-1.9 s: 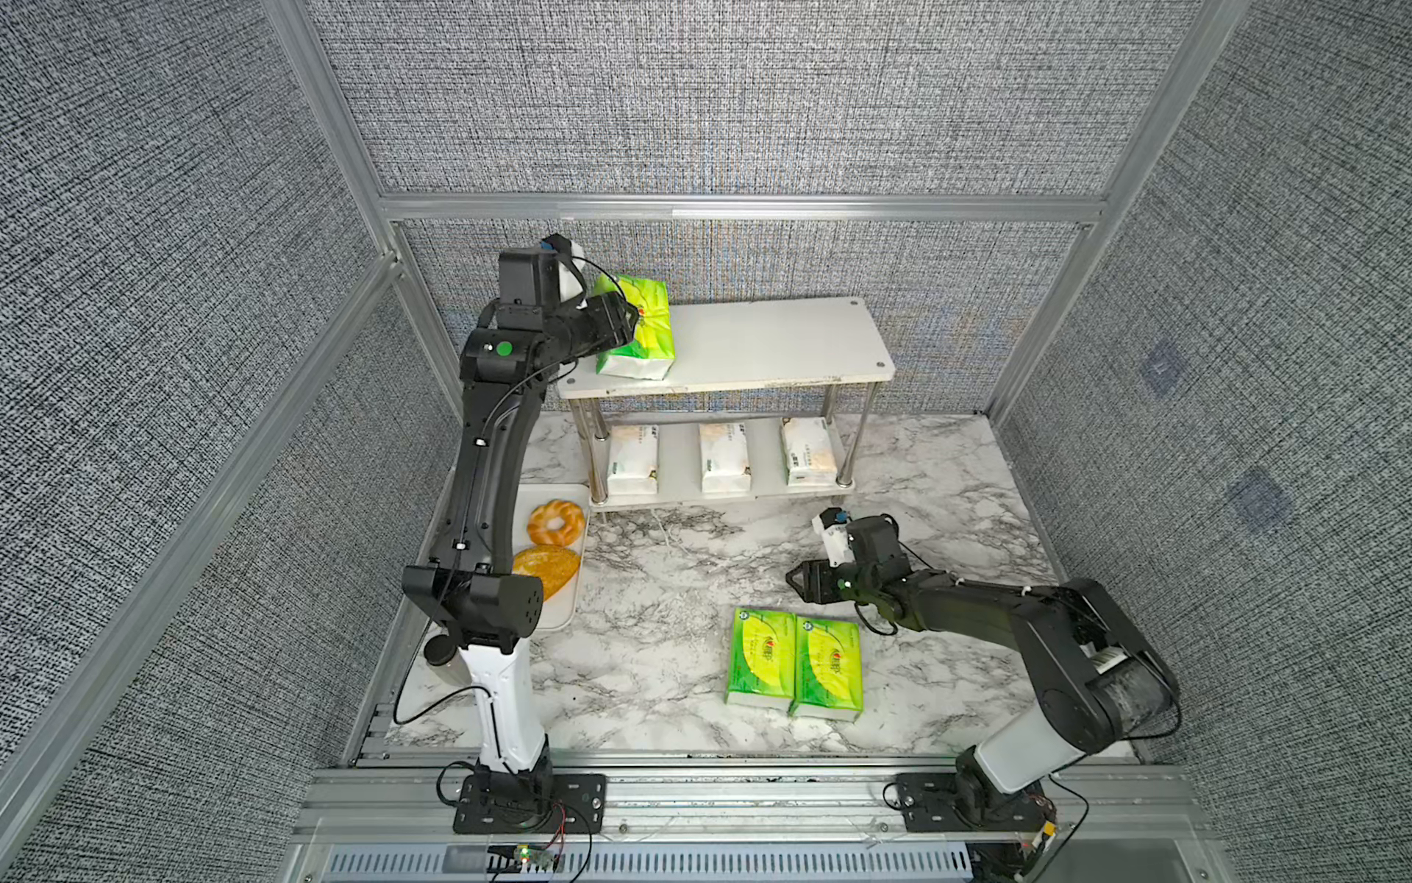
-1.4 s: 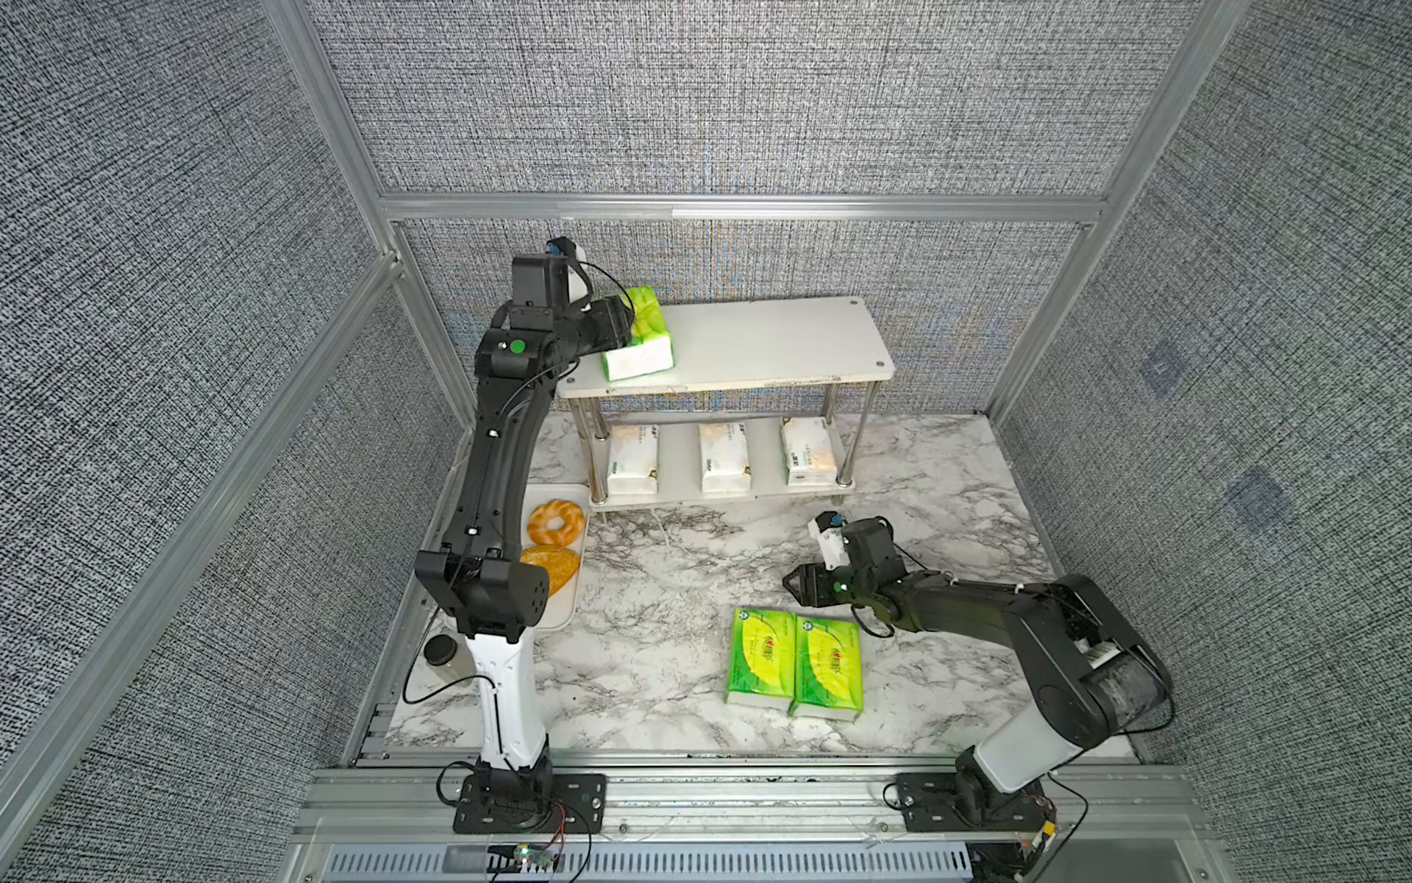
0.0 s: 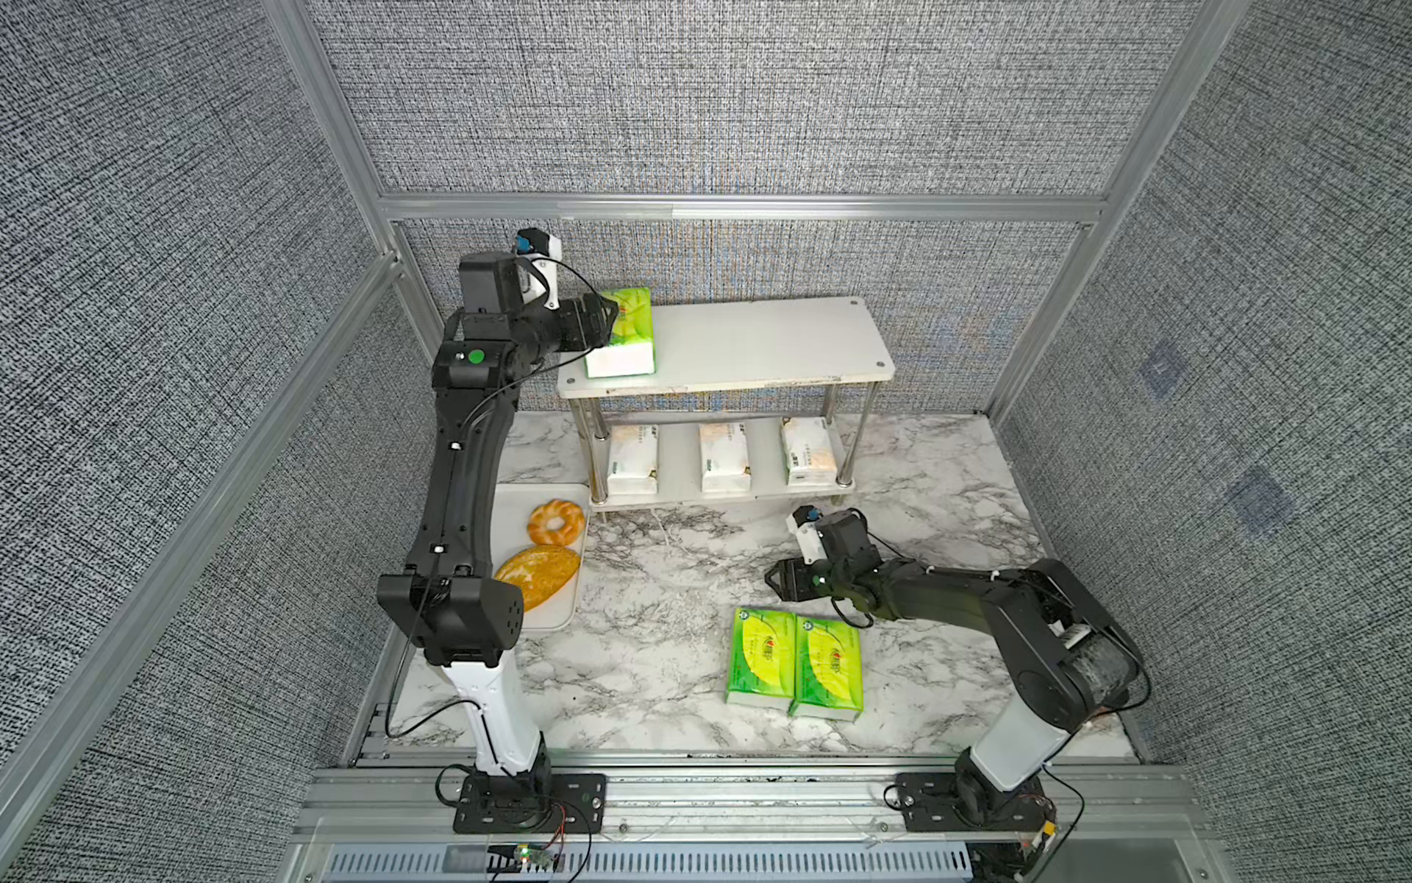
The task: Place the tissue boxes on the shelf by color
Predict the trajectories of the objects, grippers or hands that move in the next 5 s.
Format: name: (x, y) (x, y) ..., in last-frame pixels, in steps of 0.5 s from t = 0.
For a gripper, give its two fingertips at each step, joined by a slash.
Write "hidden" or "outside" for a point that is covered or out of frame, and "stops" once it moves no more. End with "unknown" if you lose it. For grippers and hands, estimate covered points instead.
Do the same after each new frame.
green tissue pack: (761, 658) (761, 658) (761, 658) (761, 658) (763, 657) (767, 649) (754, 622) (746, 611) (744, 609) (737, 596) (737, 589)
robot's left gripper: (567, 311)/(614, 307) (581, 358)/(634, 356) (625, 490)/(676, 491) (710, 578)/(758, 587) (722, 622)/(771, 631) (740, 627)/(778, 631) (717, 597)/(753, 596) (695, 580)/(740, 578) (667, 574)/(714, 572) (660, 579)/(707, 578) (654, 586)/(702, 583)
robot's right gripper: (766, 578)/(793, 574) (762, 561)/(790, 555) (769, 555)/(798, 550) (788, 576)/(816, 572) (796, 579)/(826, 577) (797, 579)/(827, 577) (790, 571)/(820, 568) (768, 572)/(797, 567) (742, 595)/(767, 589) (732, 566)/(749, 562) (736, 570)/(764, 563)

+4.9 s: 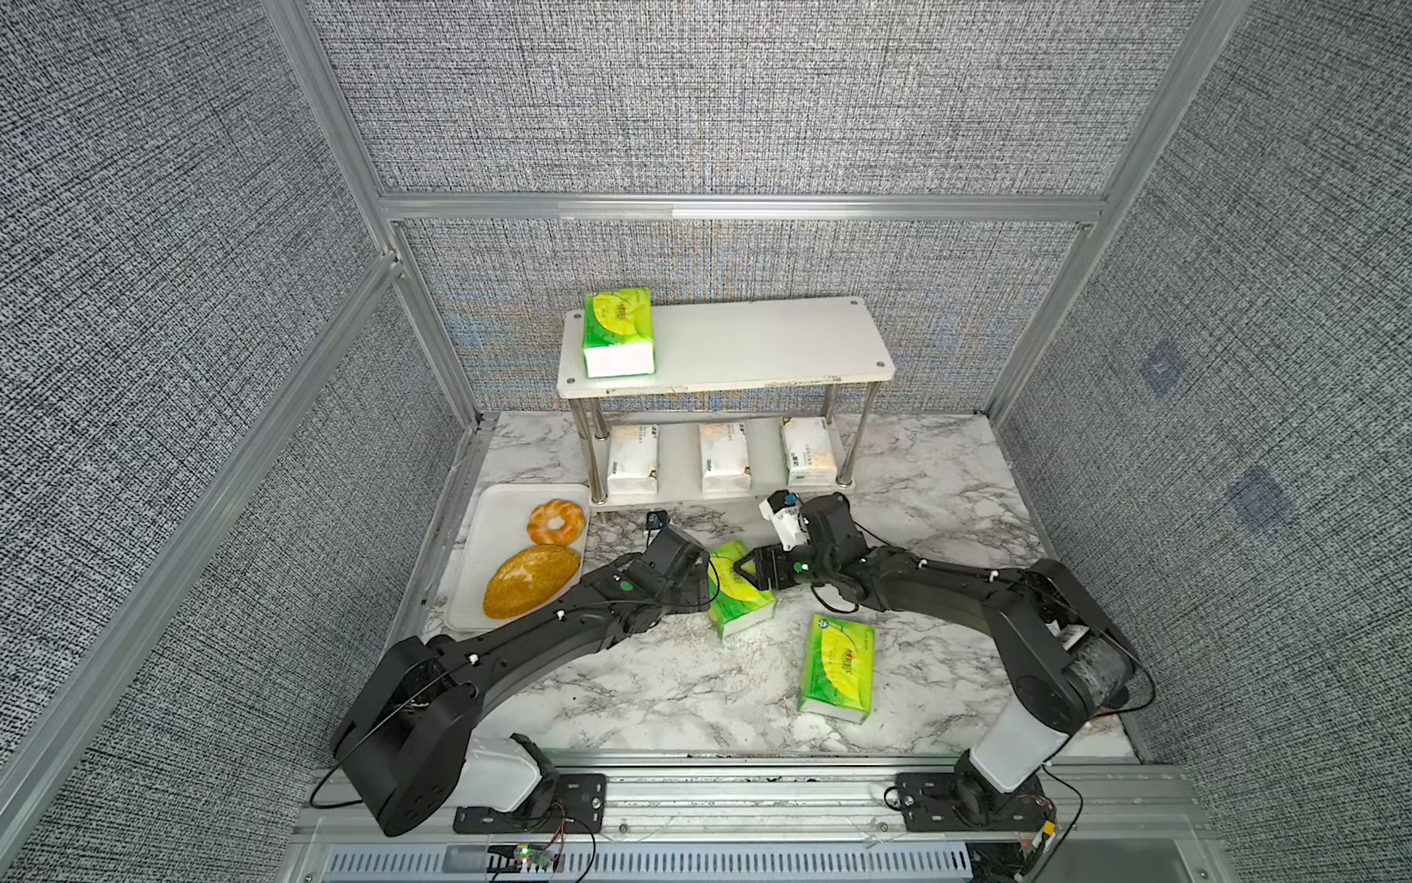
green tissue pack: (737, 589) (737, 589) (737, 589) (733, 589) (733, 589) (731, 579) (734, 544) (744, 455) (750, 362) (746, 313) (733, 311)
robot's left gripper: (654, 586)/(702, 583) (654, 584)/(701, 580) (684, 594)/(718, 590) (681, 603)/(707, 599) (682, 602)/(708, 598) (672, 584)/(716, 577) (628, 588)/(674, 579) (629, 599)/(674, 593) (638, 601)/(682, 596) stops
robot's right gripper: (735, 567)/(762, 560) (734, 582)/(762, 575) (733, 581)/(763, 575) (730, 584)/(763, 578) (724, 592)/(748, 589) (728, 581)/(745, 579) (741, 558)/(758, 553) (751, 468)/(768, 460) (755, 377)/(776, 372) (747, 326)/(769, 327) (734, 318)/(757, 322)

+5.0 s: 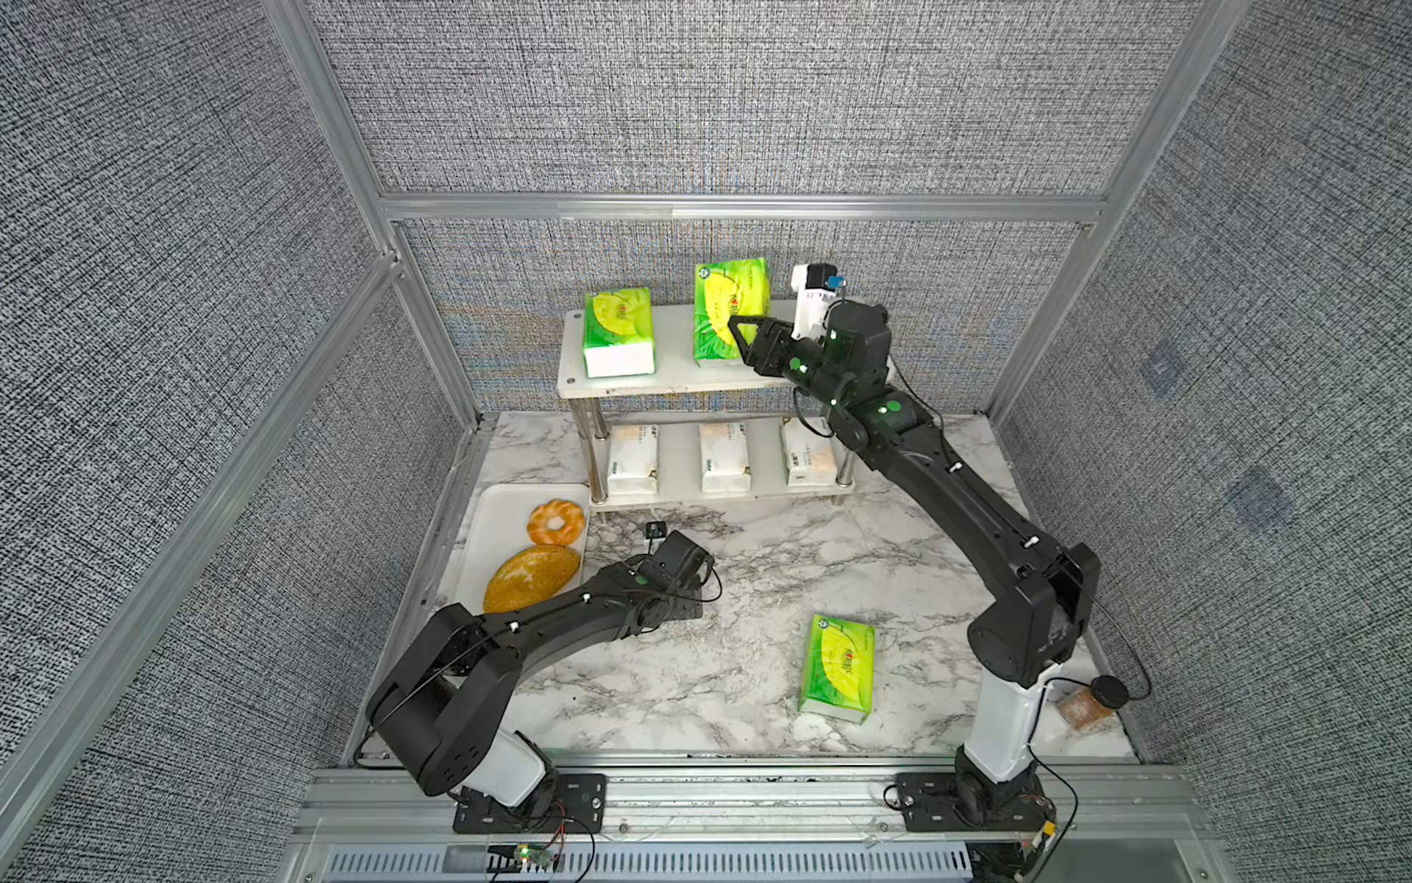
robot's left gripper: (646, 598)/(690, 595) (646, 596)/(690, 593) (647, 595)/(691, 592) (646, 596)/(690, 594) (646, 597)/(690, 594) (652, 590)/(697, 588) (726, 591)/(772, 600) (791, 598)/(835, 612) (799, 610)/(836, 621) (760, 596)/(794, 600) (744, 566)/(785, 568)
robot's right gripper: (734, 318)/(757, 322) (728, 318)/(757, 324) (727, 319)/(761, 324) (730, 319)/(762, 323) (737, 303)/(773, 309) (774, 343)/(815, 342) (822, 518)/(863, 510) (839, 596)/(882, 597) (848, 598)/(891, 603) (839, 597)/(880, 601) (833, 609)/(874, 612)

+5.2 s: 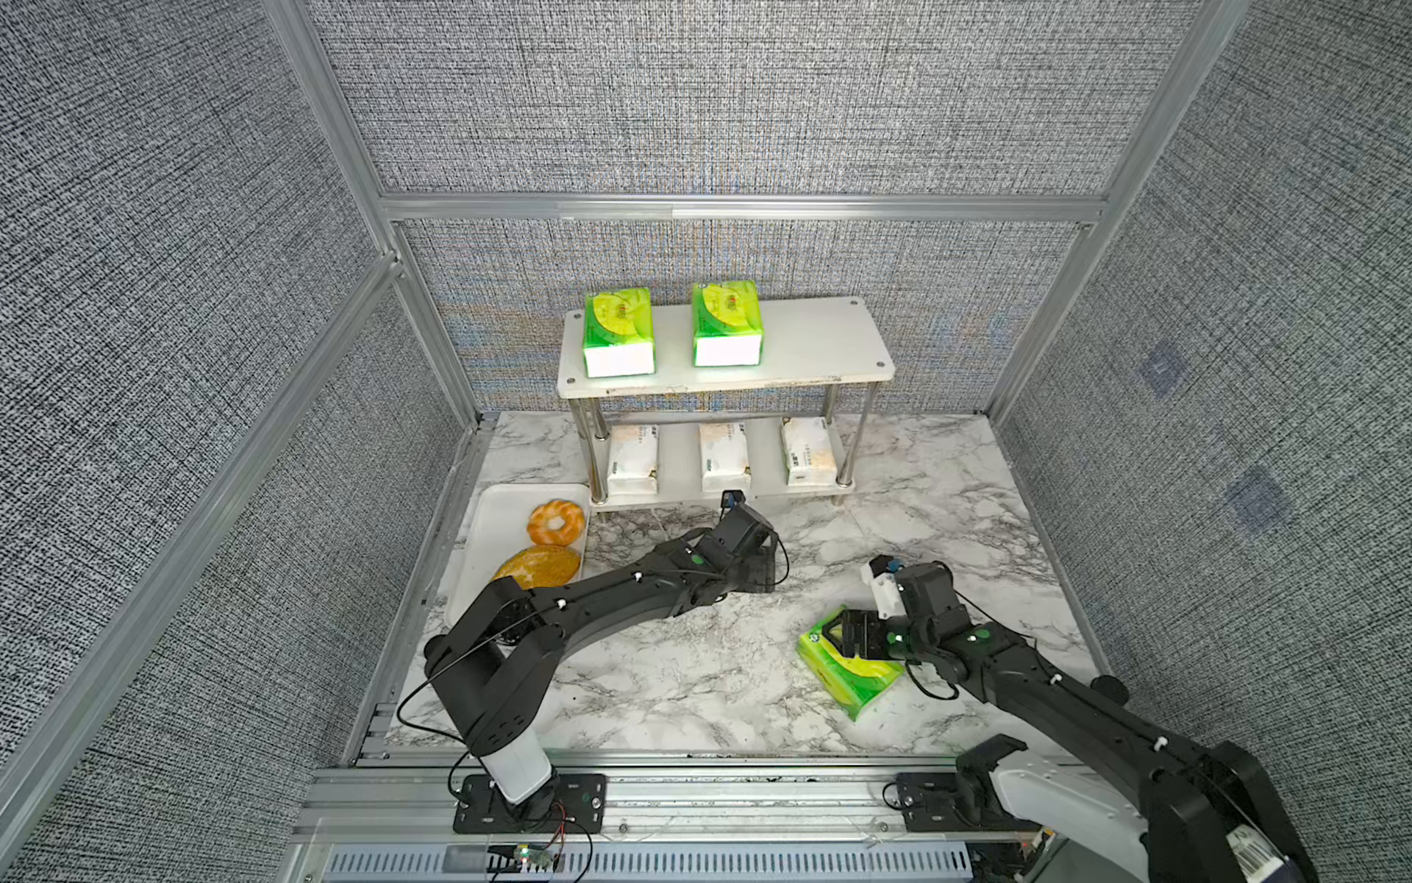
green tissue pack: (852, 662) (824, 640) (797, 618) (799, 616) (794, 616) (791, 616) (789, 612) (785, 589) (783, 528) (826, 403) (835, 342)
robot's left gripper: (730, 564)/(772, 566) (713, 570)/(756, 570) (725, 584)/(767, 582) (749, 604)/(785, 604) (744, 613)/(773, 611) (739, 616)/(768, 613) (737, 616)/(768, 613) (706, 584)/(751, 580) (646, 600)/(692, 595) stops
robot's right gripper: (824, 630)/(864, 632) (796, 611)/(824, 616) (781, 557)/(812, 574) (799, 571)/(837, 581) (793, 592)/(829, 596) (786, 614)/(816, 618) (789, 615)/(808, 618) (790, 598)/(808, 600) (792, 541)/(808, 539) (832, 420)/(849, 418) (859, 322)/(879, 327)

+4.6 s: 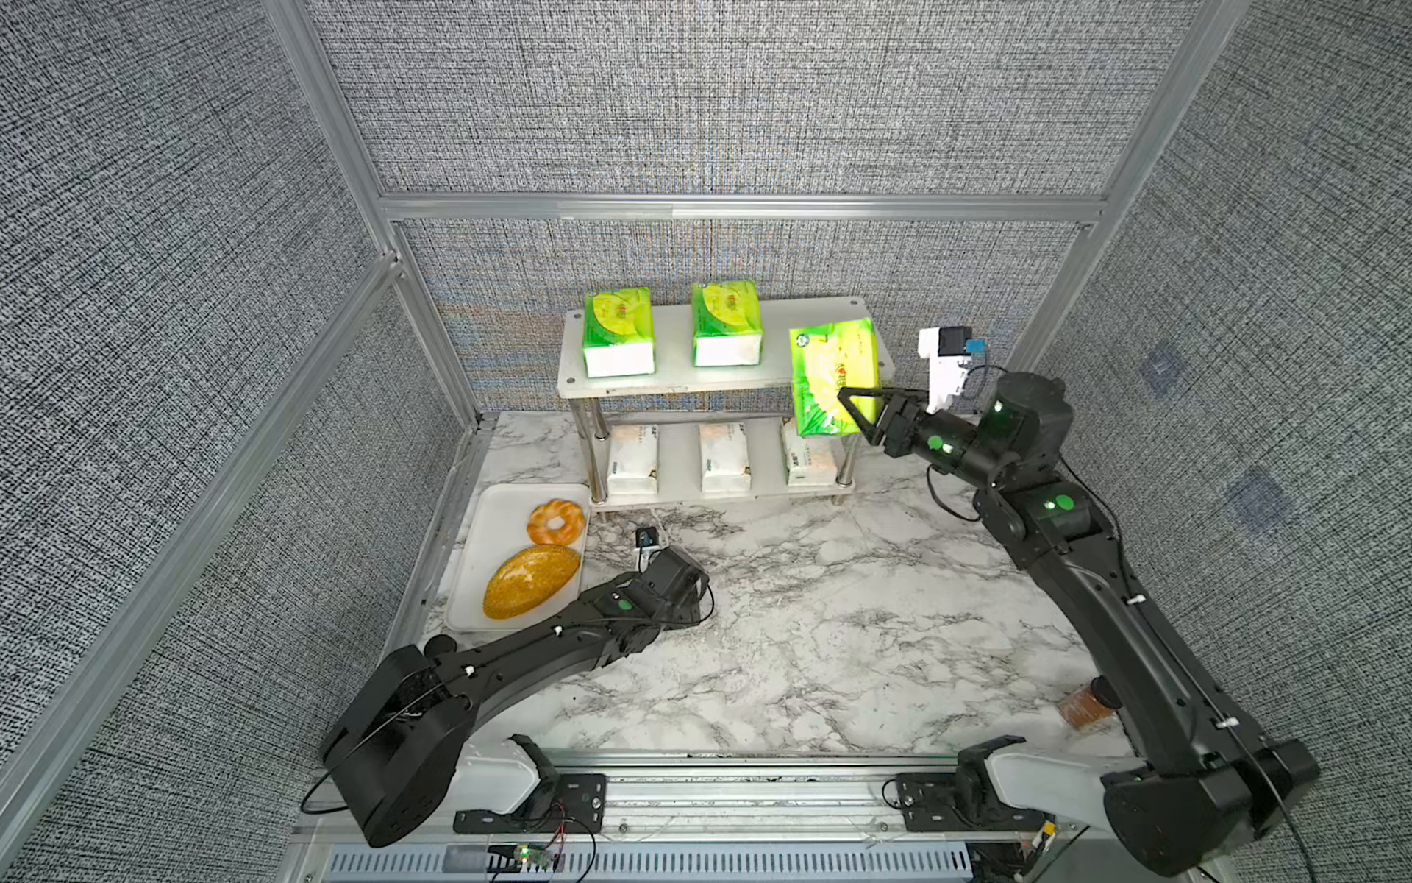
green tissue pack: (836, 377) (835, 334) (832, 305) (827, 312) stops
robot's right gripper: (840, 395)/(859, 394) (857, 312)/(876, 318) (832, 314)/(853, 321) (831, 312)/(862, 322) (830, 317)/(863, 326) (845, 316)/(870, 322) (847, 309)/(876, 311) (850, 315)/(885, 320) (845, 323)/(876, 331) (838, 323)/(867, 331) (831, 325)/(858, 334)

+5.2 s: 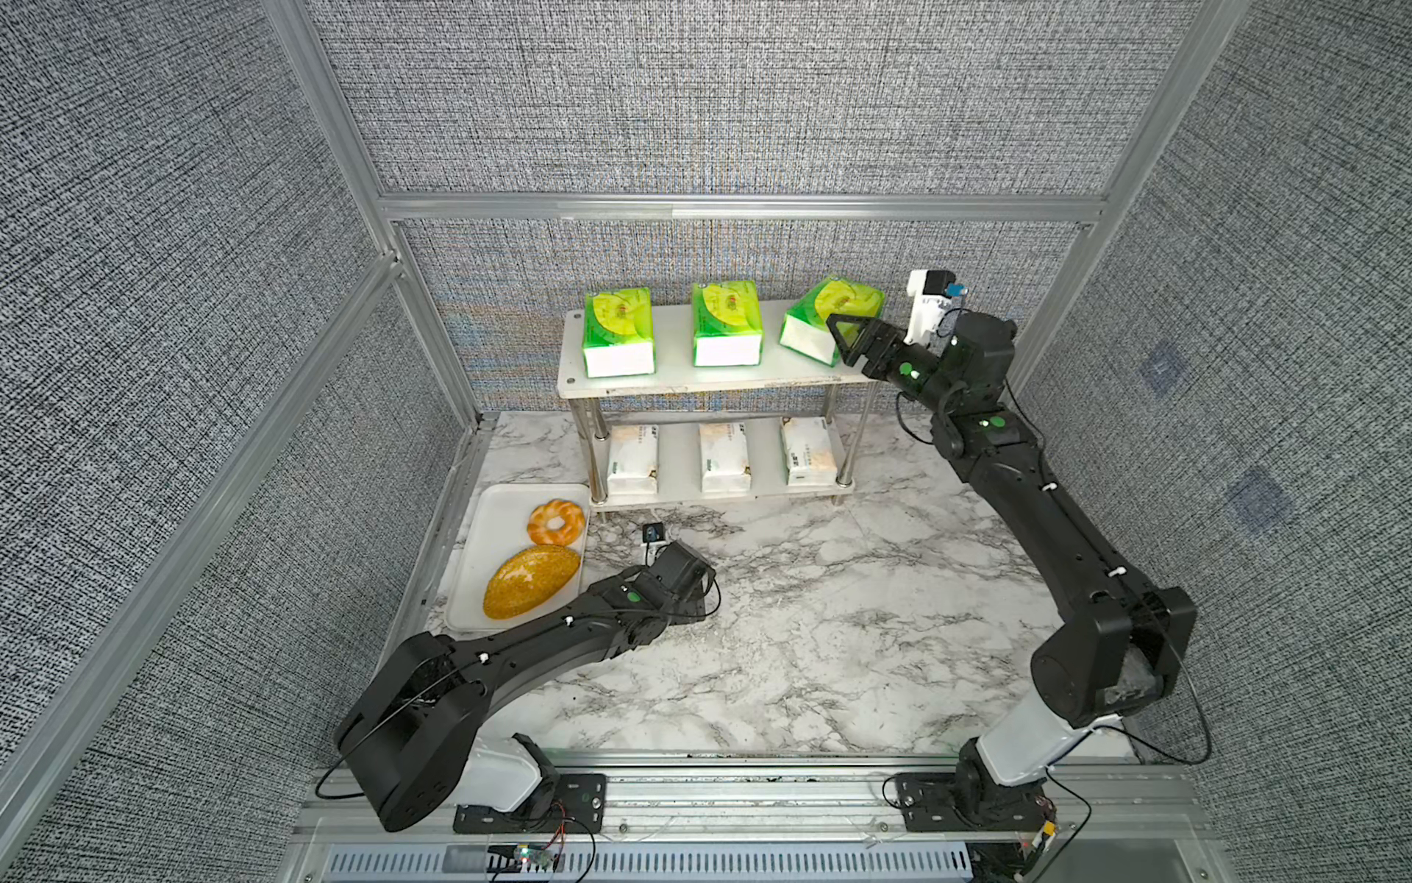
robot's right gripper: (831, 318)/(861, 327) (812, 321)/(849, 335) (844, 326)/(876, 340) (866, 327)/(901, 343) (852, 317)/(885, 340) (865, 319)/(888, 338) (869, 319)/(891, 337) (858, 315)/(887, 340) (848, 310)/(876, 333) (852, 317)/(874, 335) (859, 321)/(881, 341)

